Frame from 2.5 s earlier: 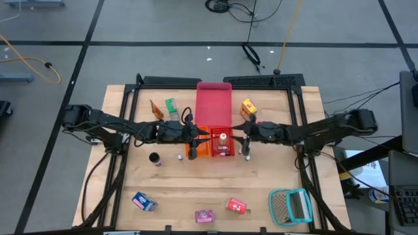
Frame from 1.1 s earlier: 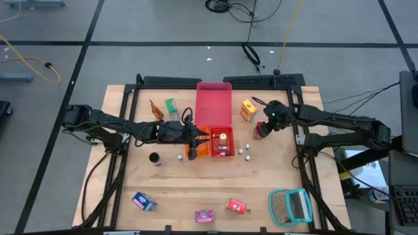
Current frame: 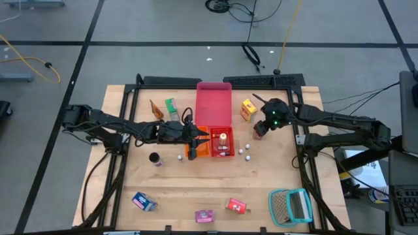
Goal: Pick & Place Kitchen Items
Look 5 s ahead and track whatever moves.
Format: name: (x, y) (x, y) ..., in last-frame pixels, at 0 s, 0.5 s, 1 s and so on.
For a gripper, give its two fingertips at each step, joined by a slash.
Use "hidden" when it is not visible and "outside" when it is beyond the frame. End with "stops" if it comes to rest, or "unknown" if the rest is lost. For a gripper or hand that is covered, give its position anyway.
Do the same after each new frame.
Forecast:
clear jar with red lid: (258, 131) (258, 131) (258, 130) (257, 130) (256, 129) (251, 130) (244, 131) (229, 139) (223, 148) (221, 149) (220, 149)
robot's left gripper: (209, 134)/(210, 139) (209, 134)/(210, 139) (209, 134)/(210, 139) (208, 135)/(209, 140) (208, 135)/(209, 140) (208, 135)/(209, 140) (208, 135)/(209, 139) (212, 143)/(212, 148) (213, 144)/(212, 152) (214, 143)/(212, 156) (215, 140)/(214, 152)
robot's right gripper: (253, 128)/(258, 125) (258, 132)/(267, 129) (253, 133)/(263, 130) (250, 131)/(260, 128) (252, 130)/(259, 128) (252, 134)/(257, 131) (242, 133)/(247, 129) (231, 143)/(233, 137) (224, 153)/(225, 145) (221, 155)/(221, 147) (219, 155)/(219, 146)

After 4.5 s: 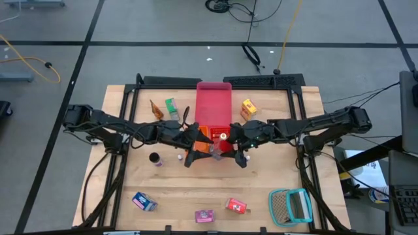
clear jar with red lid: (221, 149) (220, 149) (219, 149) (218, 149) (208, 138) (199, 134) (192, 129) (195, 130) (198, 130) (203, 131) (204, 131)
robot's left gripper: (214, 143)/(212, 156) (215, 140)/(214, 152) (218, 144)/(216, 154) (217, 145)/(216, 152) (206, 136)/(207, 142) (197, 130)/(200, 135) (190, 125)/(193, 130) (193, 127)/(196, 133) (196, 126)/(198, 132) (202, 127)/(204, 134) (202, 127)/(204, 135)

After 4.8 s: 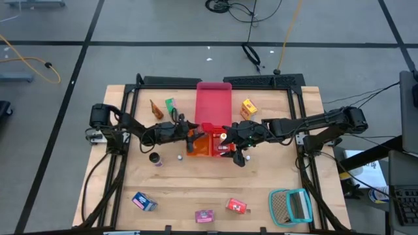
amber syrup bottle: (157, 111) (157, 111) (157, 111) (157, 111) (157, 111) (157, 111) (157, 111) (157, 111) (158, 112) (163, 113) (170, 116)
robot's left gripper: (202, 127)/(204, 133) (201, 124)/(204, 133) (201, 123)/(204, 133) (190, 116)/(196, 126) (166, 110)/(175, 116) (155, 108)/(165, 112) (152, 109)/(162, 111) (152, 110)/(161, 112) (156, 111)/(156, 111) (158, 109)/(158, 109) (164, 108)/(164, 108)

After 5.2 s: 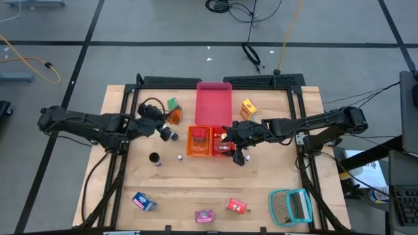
amber syrup bottle: (173, 117) (184, 133) (193, 144) (195, 146) (196, 144) stops
robot's left gripper: (170, 115)/(170, 115) (180, 130)/(180, 130) (193, 142)/(193, 142) (196, 138)/(196, 138) (196, 133)/(196, 133) (196, 132)/(197, 136) (180, 127)/(182, 133) (170, 128)/(171, 134) (169, 128)/(169, 134) stops

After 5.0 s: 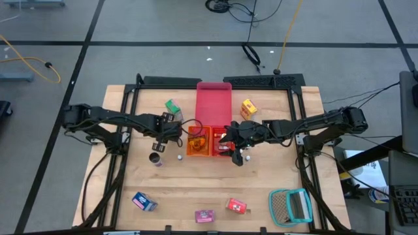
robot's left gripper: (169, 130)/(167, 136) (170, 130)/(168, 135) (171, 134)/(169, 139) (173, 134)/(171, 139) (173, 136)/(172, 139) (167, 132)/(167, 135) (181, 127)/(181, 131) (198, 128)/(198, 133) stops
robot's right gripper: (219, 154)/(219, 143) (219, 154)/(219, 143) (219, 154)/(219, 143) (219, 154)/(219, 143) (219, 154)/(219, 143) (216, 152)/(216, 141) (211, 144)/(211, 132) (208, 141)/(208, 129) (206, 139)/(207, 127) (206, 135)/(207, 128) (208, 134)/(209, 128)

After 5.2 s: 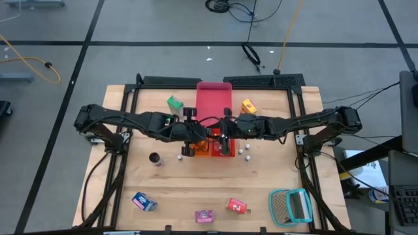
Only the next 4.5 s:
dark bottle with white label: hidden hidden (204, 130) (211, 120) (213, 122) (212, 128) (208, 129) (208, 130) (210, 131) (213, 132)
robot's left gripper: (199, 128)/(199, 132) (200, 129)/(200, 134) (196, 122)/(196, 134) (193, 117)/(195, 129) (203, 118)/(205, 131) (205, 119)/(205, 133) (209, 121)/(209, 135) (209, 127)/(209, 135) (214, 122)/(214, 129) (217, 125)/(217, 132)
robot's right gripper: (208, 134)/(209, 127) (208, 134)/(209, 128) (210, 134)/(211, 127) (221, 125)/(222, 118) (223, 129)/(223, 121) (222, 133)/(222, 125) (217, 134)/(217, 126) (217, 134)/(217, 126) (222, 129)/(224, 118) (229, 129)/(230, 120)

